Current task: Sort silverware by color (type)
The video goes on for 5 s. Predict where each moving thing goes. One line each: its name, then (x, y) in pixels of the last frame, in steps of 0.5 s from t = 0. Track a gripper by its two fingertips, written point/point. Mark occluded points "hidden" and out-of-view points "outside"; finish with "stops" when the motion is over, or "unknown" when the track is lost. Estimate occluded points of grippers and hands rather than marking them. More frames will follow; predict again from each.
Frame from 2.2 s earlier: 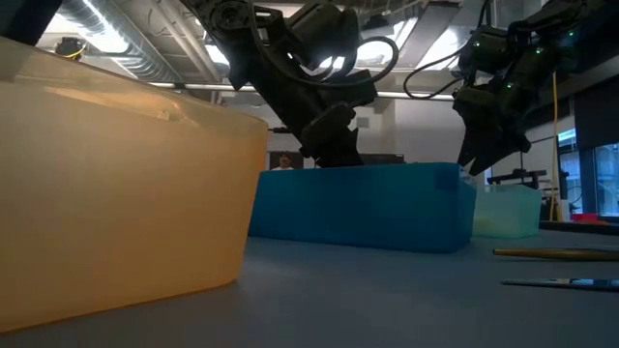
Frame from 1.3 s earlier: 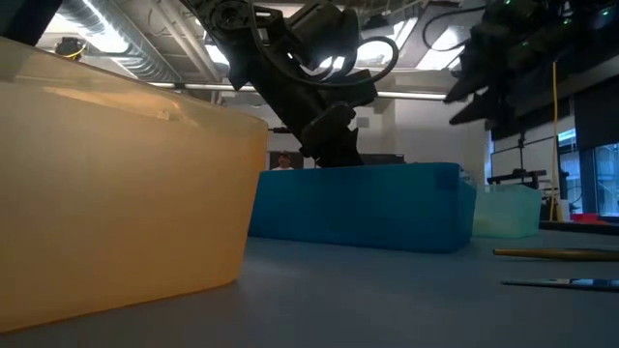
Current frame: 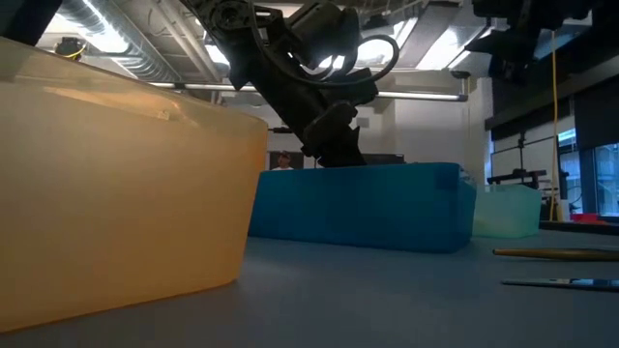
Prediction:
robot's right gripper: (474, 7)/(468, 48) outside/(485, 36) outside/(518, 15) outside/(612, 16) outside outside outside outside outside outside outside

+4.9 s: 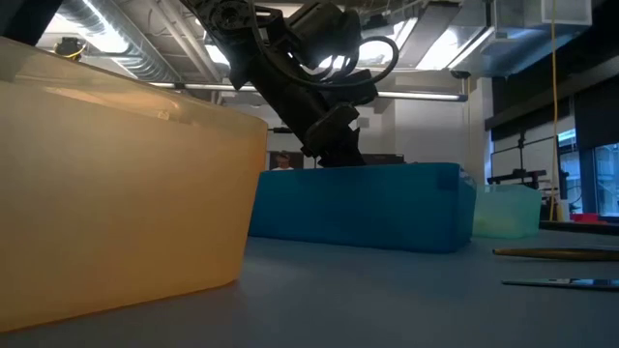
cream-handled knife: hidden hidden hidden hidden hidden hidden (519, 44) (483, 52) (447, 60) (429, 65) (427, 63)
robot's left gripper: (370, 190)/(372, 190) (370, 190)/(372, 190) (370, 189)/(372, 190) (370, 189)/(372, 190) (371, 189)/(372, 190) (371, 189)/(372, 190) (371, 189)/(372, 190) (371, 189)/(372, 190) (384, 163)/(386, 162) (398, 85)/(402, 83) (403, 58)/(413, 52)
robot's right gripper: outside outside outside outside outside outside (512, 37)/(503, 33) (478, 76)/(471, 73) (439, 68)/(433, 66) (422, 61)/(418, 61) (415, 52)/(413, 53)

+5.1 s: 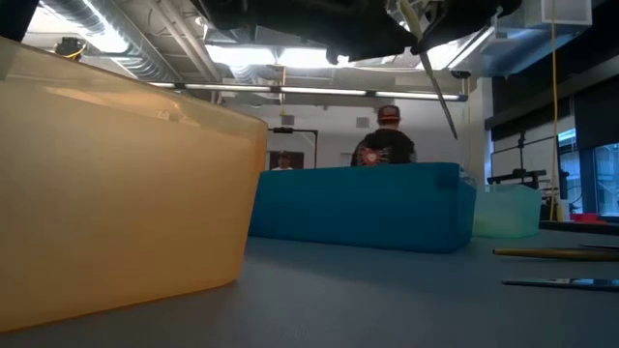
cream-handled knife: (427, 62) (427, 64) (417, 70) (417, 70) (417, 70) (415, 69) (412, 74) (403, 113) (398, 170) stops
robot's left gripper: (405, 48)/(415, 42) (409, 14)/(422, 2) (412, 9)/outside (413, 9)/(418, 4) (413, 9)/(418, 5) (413, 9)/(418, 5) (414, 14)/(419, 11) (417, 70)/(422, 71) (420, 127)/(424, 130) stops
robot's right gripper: (416, 52)/(414, 54) (416, 51)/(413, 53) (404, 46)/(401, 49) (405, 47)/(402, 49) (405, 47)/(401, 50) (422, 52)/(412, 57) (457, 22)/(449, 27) (466, 10)/(459, 19) (471, 17)/(463, 26) stops

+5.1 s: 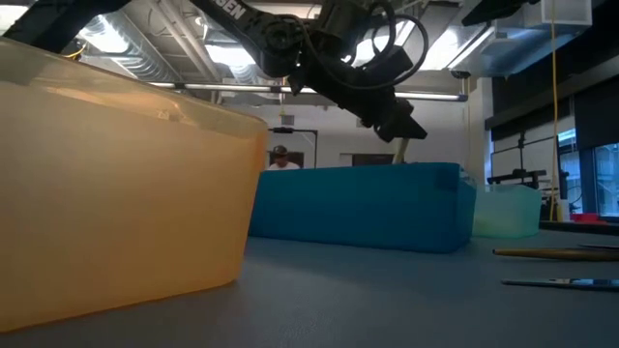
robot's left gripper: (418, 129)/(425, 135) (430, 107)/(437, 111) (431, 95)/(439, 99) (431, 96)/(439, 98) (420, 69)/(430, 67) (379, 39)/(385, 35) (322, 36)/(323, 30) (251, 76)/(245, 71) (203, 133)/(201, 129) (180, 179)/(184, 178) (162, 201)/(172, 201)
robot's right gripper: (470, 18)/(463, 26) (470, 18)/(463, 26) (470, 18)/(462, 26) (470, 18)/(463, 26) (473, 21)/(465, 29) (476, 25)/(467, 32) (484, 12)/(469, 25) (473, 25)/(459, 38) (461, 37)/(447, 49) stops

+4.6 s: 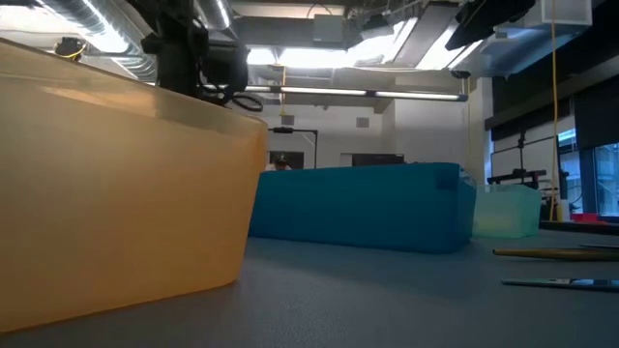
robot's left gripper: (178, 185)/(182, 184) (160, 204)/(170, 204) (154, 216)/(165, 218) (157, 221)/(169, 221) (155, 224)/(167, 225) (158, 225)/(163, 225) (159, 225)/(161, 225) (166, 221)/(168, 221) (207, 198)/(209, 198) (279, 160)/(281, 159) (332, 84)/(333, 82)
robot's right gripper: (461, 38)/(447, 50) (461, 38)/(447, 50) (461, 38)/(447, 50) (461, 38)/(447, 50) (461, 38)/(447, 50) (461, 38)/(447, 50) (461, 38)/(447, 50) (461, 38)/(447, 50) (460, 38)/(447, 51) (421, 19)/(414, 33) (384, 22)/(384, 35)

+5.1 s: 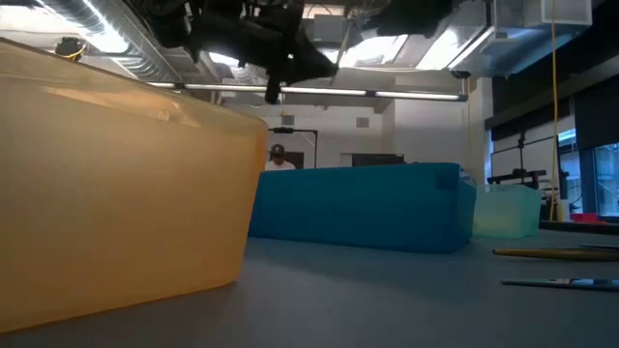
gold fork: (343, 45) (347, 25) (348, 16) (348, 14) (348, 14) (348, 14) (357, 18) (369, 28) (370, 53) (360, 114) (339, 133)
robot's left gripper: (337, 70)/(338, 69) (346, 39)/(347, 37) (351, 11)/(352, 10) (351, 6)/(352, 4) (351, 11)/(352, 9) (351, 12)/(352, 10) (349, 27)/(353, 19) (335, 86)/(339, 78) (319, 115)/(323, 107) (269, 116)/(271, 108) (243, 92)/(244, 82)
robot's right gripper: (377, 24)/(378, 36) (356, 19)/(359, 34) outside/(354, 17) outside/(339, 6) outside/(339, 3) outside/(340, 1) (344, 11)/(344, 12) (367, 50)/(367, 51) (372, 80)/(372, 81) (368, 139)/(368, 140) (382, 189)/(382, 189)

